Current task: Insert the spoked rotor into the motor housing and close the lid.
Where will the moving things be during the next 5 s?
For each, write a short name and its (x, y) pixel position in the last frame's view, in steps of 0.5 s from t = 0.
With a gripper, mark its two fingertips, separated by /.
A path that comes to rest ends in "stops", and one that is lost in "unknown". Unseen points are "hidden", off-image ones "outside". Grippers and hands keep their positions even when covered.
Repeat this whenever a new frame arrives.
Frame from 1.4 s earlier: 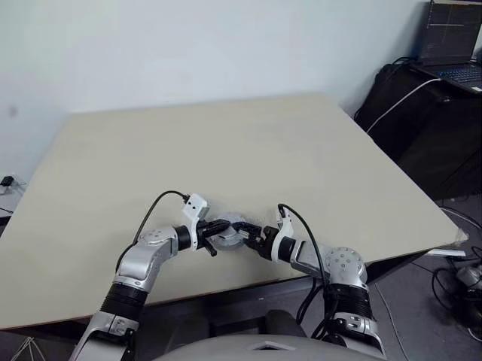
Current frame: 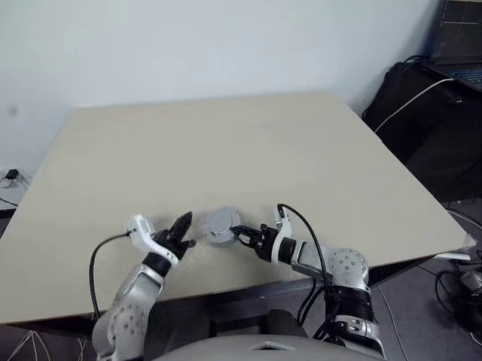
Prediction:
gray round motor housing with lid: (223, 227) (214, 203) (207, 205) (200, 219) (197, 229) (193, 227) (173, 211) (163, 193) (164, 190) (163, 195) (164, 197)
left gripper: (191, 212)/(188, 222) (193, 227)/(191, 233) (193, 220)/(193, 228) (193, 219)/(193, 229) (194, 221)/(193, 231) (190, 220)/(189, 230) (169, 204)/(170, 214) (160, 185)/(161, 196) (163, 180)/(162, 191) (156, 204)/(166, 208) (145, 236)/(175, 231)
right gripper: (230, 229)/(233, 236) (222, 206)/(226, 215) (216, 207)/(220, 215) (210, 221)/(215, 229) (207, 229)/(213, 237) (216, 229)/(227, 231) (231, 228)/(251, 215) (236, 227)/(258, 210) (237, 230)/(258, 213) (236, 231)/(258, 216) (244, 226)/(268, 214)

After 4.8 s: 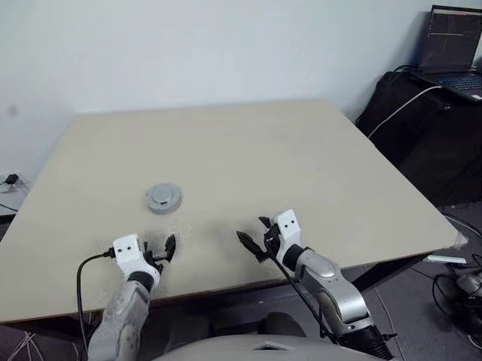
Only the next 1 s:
left gripper: (145, 240)/(173, 234) (145, 230)/(177, 227) (145, 223)/(180, 222)
right gripper: (236, 231)/(258, 217) (256, 218)/(282, 209) (270, 211)/(299, 205)

